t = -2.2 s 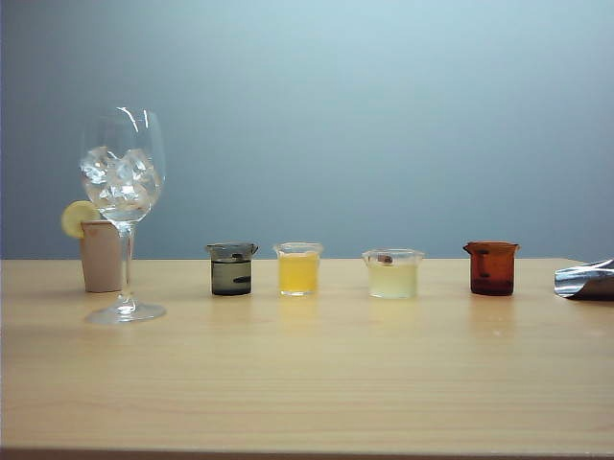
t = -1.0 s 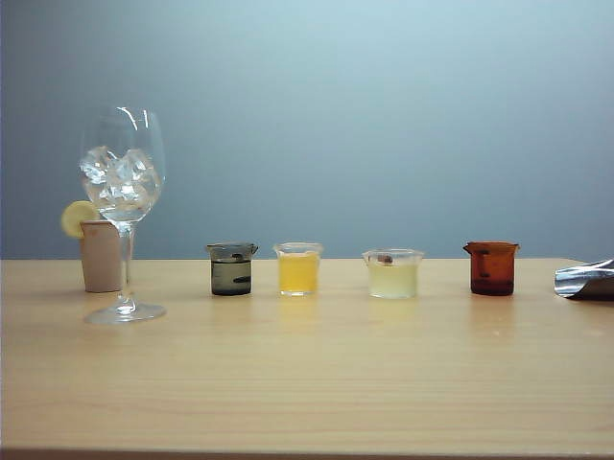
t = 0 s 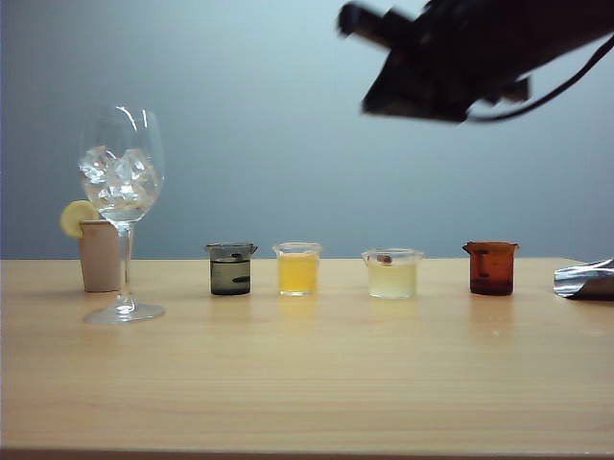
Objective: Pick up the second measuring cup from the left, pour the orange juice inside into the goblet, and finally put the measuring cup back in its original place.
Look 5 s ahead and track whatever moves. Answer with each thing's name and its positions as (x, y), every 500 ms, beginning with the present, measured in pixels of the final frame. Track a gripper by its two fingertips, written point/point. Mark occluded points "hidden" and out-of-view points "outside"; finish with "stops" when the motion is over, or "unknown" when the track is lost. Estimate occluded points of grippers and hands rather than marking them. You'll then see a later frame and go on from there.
robot's right gripper: (361, 110)/(363, 111) (282, 194)/(298, 195) (255, 240)/(312, 248) (262, 261)/(317, 269) (273, 265)/(325, 271) (274, 274)/(325, 280) (273, 277)/(323, 284) (271, 267)/(320, 272) (278, 277)/(313, 280) (278, 277)/(313, 280) (276, 271)/(311, 271)

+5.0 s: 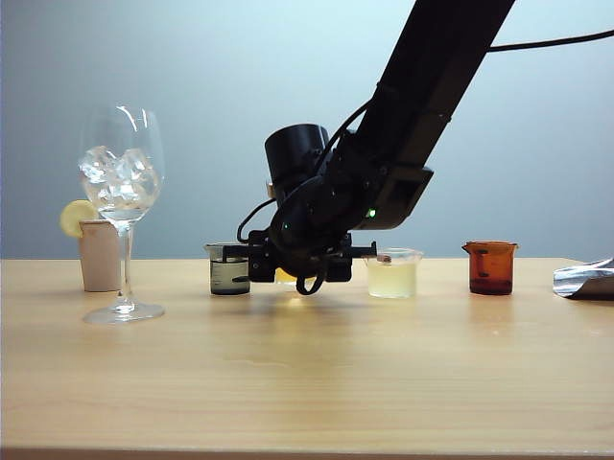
clear orange juice measuring cup: (295, 261) (306, 241) (284, 167) (256, 110) (229, 66) (208, 42) (190, 44) (182, 56) (179, 67) (178, 70) (169, 77)
robot's right gripper: (276, 270)/(311, 270) (288, 254)/(323, 254) (259, 171)/(295, 177) (226, 112)/(262, 124) (203, 59)/(239, 73) (182, 49)/(217, 62) (163, 60)/(198, 68) (157, 83)/(190, 83) (158, 88)/(188, 83) (158, 92)/(187, 84) (151, 101)/(180, 91)

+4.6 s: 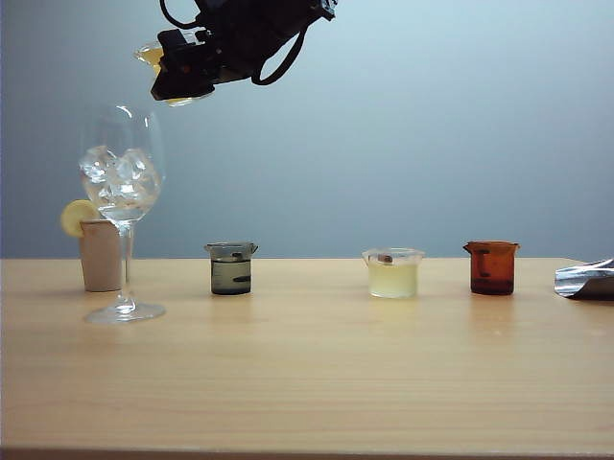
clear orange juice measuring cup: (178, 70) (166, 80) (164, 83) (165, 83) (165, 82) (165, 82) (163, 78) (163, 78) (161, 77) (158, 77) (148, 76)
robot's right gripper: (158, 92)/(187, 84) (147, 106)/(175, 96) (151, 108)/(178, 96) (153, 105)/(178, 89) (154, 107)/(176, 87) (155, 108)/(175, 86) (155, 104)/(173, 80) (156, 105)/(173, 80) (154, 106)/(168, 78) (153, 107)/(165, 76) (152, 109)/(160, 75)

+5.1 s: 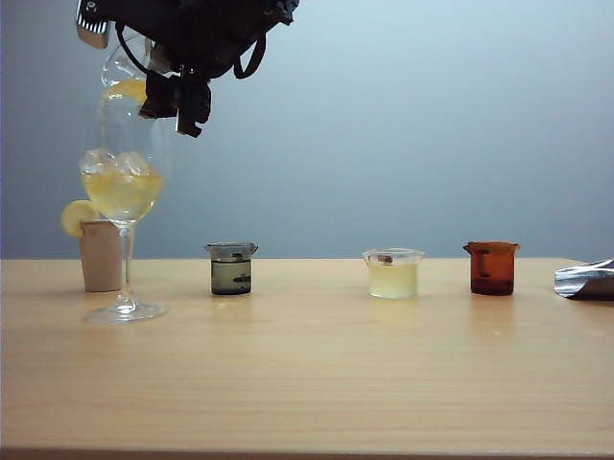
clear orange juice measuring cup: (145, 76) (149, 74) (146, 73) (147, 74) (148, 72) (147, 70) (147, 70) (147, 65) (184, 52) (259, 44) (284, 120)
robot's right gripper: (147, 111)/(152, 76) (151, 109)/(152, 71) (148, 105)/(145, 65) (152, 106)/(146, 65) (153, 101)/(145, 60) (153, 101)/(145, 60) (153, 101)/(145, 60) (144, 98)/(152, 63) (162, 68)/(189, 52) (243, 53)/(272, 48) (263, 131)/(294, 129)

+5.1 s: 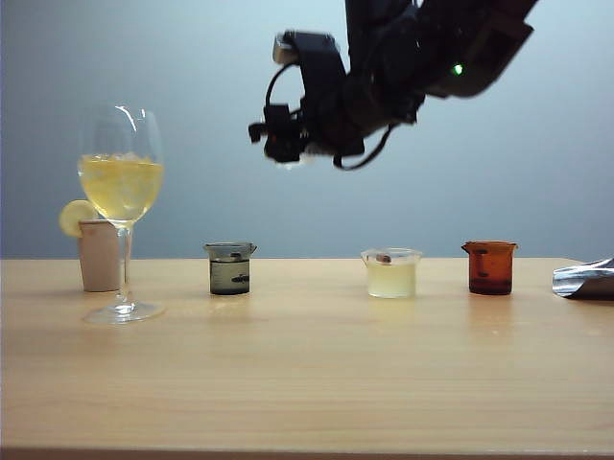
clear orange juice measuring cup: (291, 141) (301, 207) (303, 231) (299, 239) (298, 247) (301, 252) (304, 254) (306, 254) (306, 254) stops
robot's right gripper: (269, 151)/(301, 149) (279, 225)/(312, 222) (278, 244)/(311, 242) (271, 248)/(304, 247) (270, 258)/(303, 257) (277, 264)/(309, 262) (278, 267)/(311, 265) (280, 267)/(312, 265) (280, 267)/(312, 266) (278, 268)/(314, 267) (273, 270)/(318, 267)

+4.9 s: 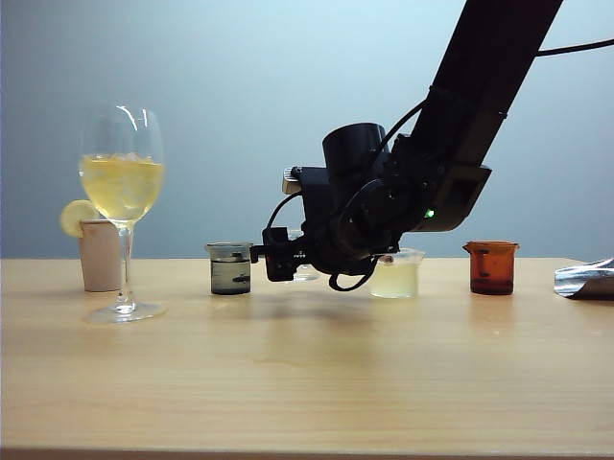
clear orange juice measuring cup: (302, 255) (294, 256) (294, 257) (297, 258) (285, 260) (282, 265) (279, 271) stops
robot's left gripper: (23, 5)/(23, 5) (23, 5)/(23, 5) (23, 6)/(23, 6) (23, 6)/(23, 6) (23, 6)/(23, 6) (23, 6)/(23, 6) (22, 6)/(22, 6) (22, 5)/(22, 5) (22, 5)/(22, 5) outside outside
robot's right gripper: (274, 270)/(318, 268) (264, 270)/(320, 268) (264, 272)/(319, 269) (270, 272)/(311, 270) (255, 274)/(312, 272) (255, 289)/(315, 285) (250, 289)/(310, 285) (252, 273)/(314, 274) (302, 172)/(305, 172) outside outside

